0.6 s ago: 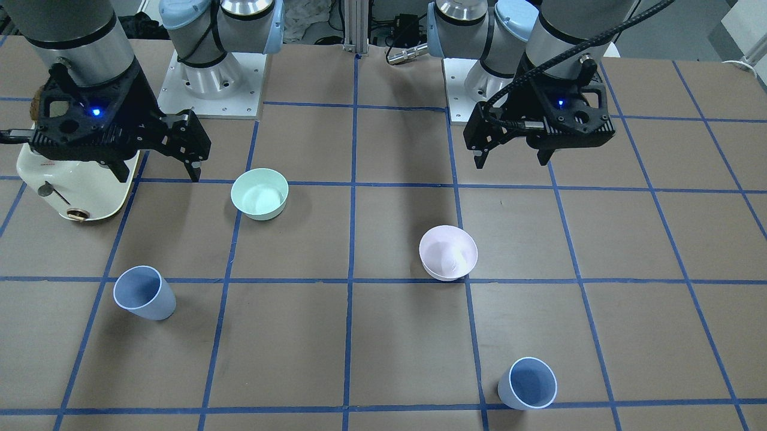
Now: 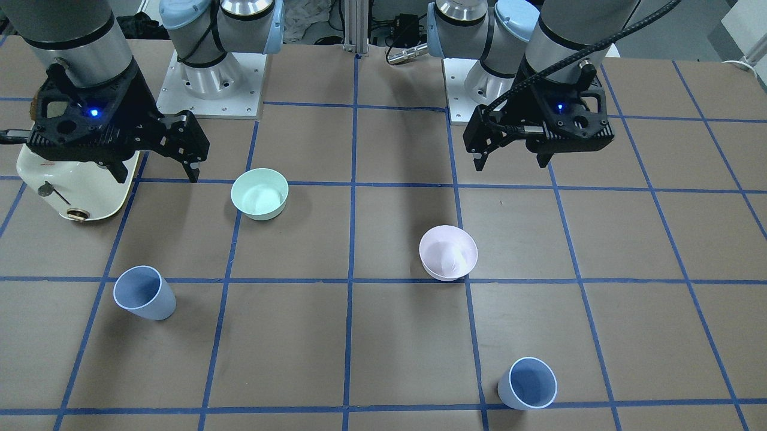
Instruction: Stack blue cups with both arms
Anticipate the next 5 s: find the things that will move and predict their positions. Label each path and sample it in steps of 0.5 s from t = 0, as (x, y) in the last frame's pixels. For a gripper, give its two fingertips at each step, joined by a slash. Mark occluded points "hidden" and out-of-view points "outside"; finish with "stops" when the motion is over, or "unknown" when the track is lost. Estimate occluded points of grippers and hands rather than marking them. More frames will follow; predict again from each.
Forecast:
blue cup: (527, 383) hidden hidden hidden hidden (496, 375) (433, 355) (370, 335) (343, 327) stops
robot's left gripper: (536, 169)/(478, 172) (537, 229)/(479, 232) (534, 367)/(476, 371) (528, 392)/(485, 395) (507, 393)/(504, 393) (471, 366)/(468, 366) (358, 336)/(356, 337) (339, 329)/(328, 331) (364, 294)/(318, 303) (423, 196)/(366, 201) (491, 166)/(439, 171)
robot's right gripper: (193, 179)/(128, 179) (193, 179)/(127, 179) (192, 180)/(126, 180) (192, 182)/(126, 182) (175, 188)/(110, 186) (115, 217)/(55, 209) (94, 264)/(38, 256) (115, 279)/(64, 272) (132, 283)/(86, 277) (131, 293)/(101, 289) (123, 294)/(118, 294)

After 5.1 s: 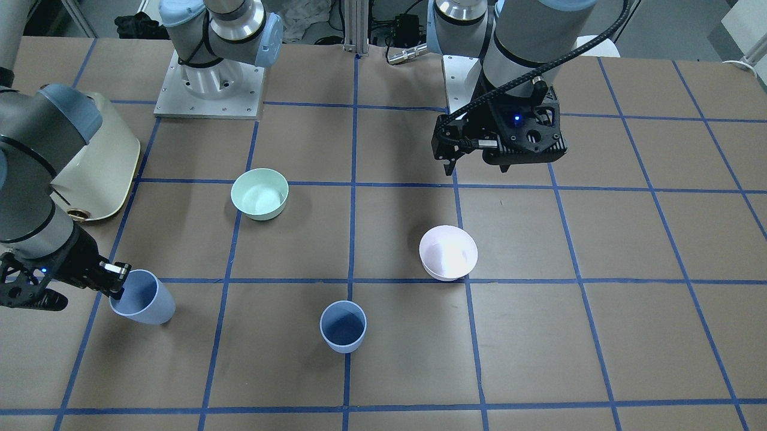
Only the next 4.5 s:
blue cup: (143, 297) (205, 293) (262, 292) (308, 302) (340, 310) (340, 314) stops
robot's left gripper: (497, 171)/(446, 174) (515, 161)/(461, 164) (521, 156)/(465, 158) stops
robot's right gripper: (119, 294)/(117, 294) (166, 288)/(163, 288) (247, 281)/(245, 281) (310, 296)/(308, 296) (316, 302)/(314, 302) (319, 305)/(317, 305) (329, 309)/(301, 306) (252, 282)/(189, 279) (202, 162)/(135, 165) (199, 164)/(132, 170)

